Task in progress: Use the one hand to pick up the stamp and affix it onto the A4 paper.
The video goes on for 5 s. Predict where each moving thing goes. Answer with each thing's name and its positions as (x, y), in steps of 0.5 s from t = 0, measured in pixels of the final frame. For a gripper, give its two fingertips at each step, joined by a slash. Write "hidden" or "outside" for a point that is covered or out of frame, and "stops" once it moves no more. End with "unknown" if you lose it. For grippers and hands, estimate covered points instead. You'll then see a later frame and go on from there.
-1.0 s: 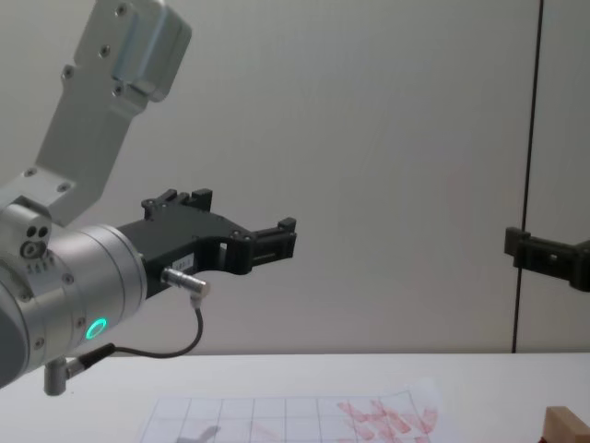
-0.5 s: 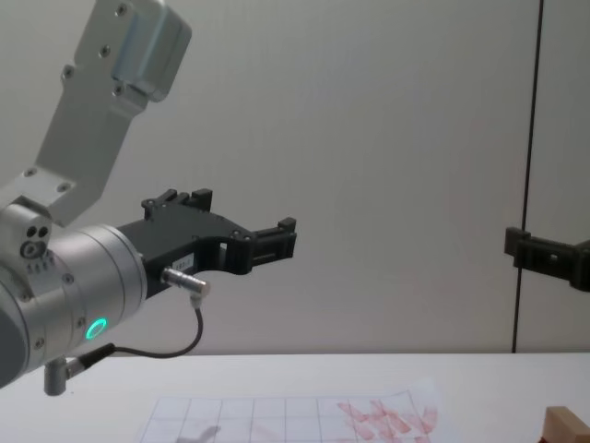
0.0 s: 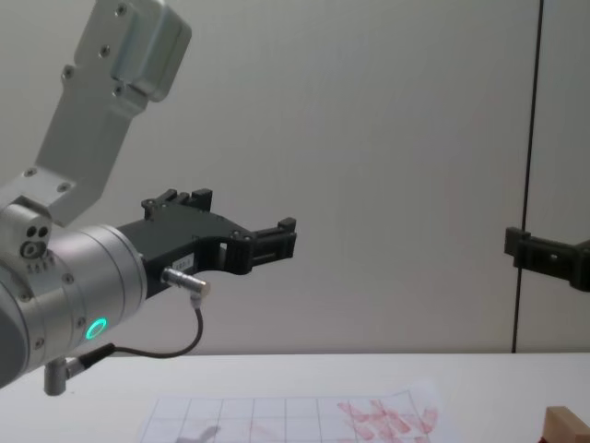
wooden block stamp: (567, 432) (567, 432) (567, 432) (567, 432) (567, 432) (567, 432) (567, 432) (573, 437) (571, 438) (558, 403) (522, 340)
right gripper: (512, 240)/(588, 220) (514, 258)/(588, 236) (519, 298)/(588, 272) (514, 355)/(588, 325) (519, 397)/(588, 365) (533, 423)/(588, 395) (555, 429)/(588, 421) (564, 434)/(588, 427) (562, 437)/(588, 430) (548, 402)/(574, 395) (514, 337)/(538, 332)

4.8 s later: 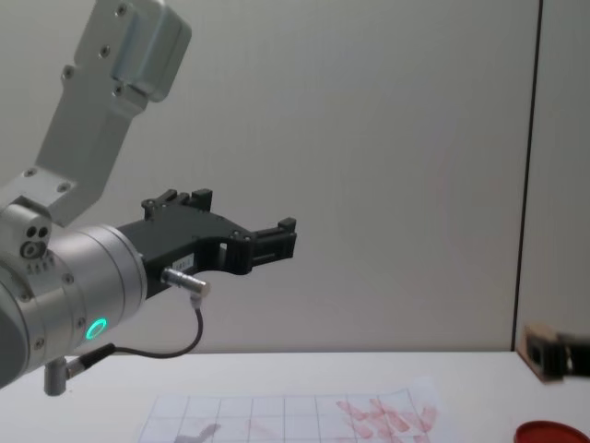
wooden block stamp: (541, 353) (492, 322) (442, 385) (419, 416) (410, 425) (403, 432) (407, 427) (407, 359) (440, 329) (487, 353) (535, 388)
right gripper: (533, 350)/(558, 344) (485, 317)/(509, 313) (435, 381)/(458, 376) (411, 413)/(434, 407) (400, 425)/(424, 419) (392, 436)/(417, 430) (392, 440)/(419, 433) (392, 370)/(419, 365) (424, 339)/(452, 334) (471, 364)/(498, 358) (518, 399)/(546, 393)

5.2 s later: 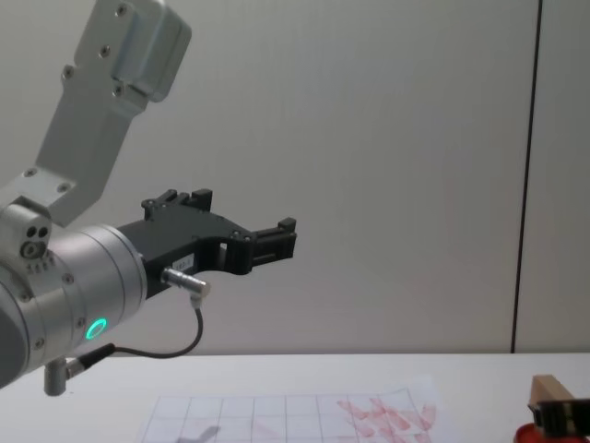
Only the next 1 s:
wooden block stamp: (554, 401) (560, 426) (560, 426)
right gripper: (537, 413)/(565, 407) (534, 426)/(588, 415) (516, 377)/(588, 361)

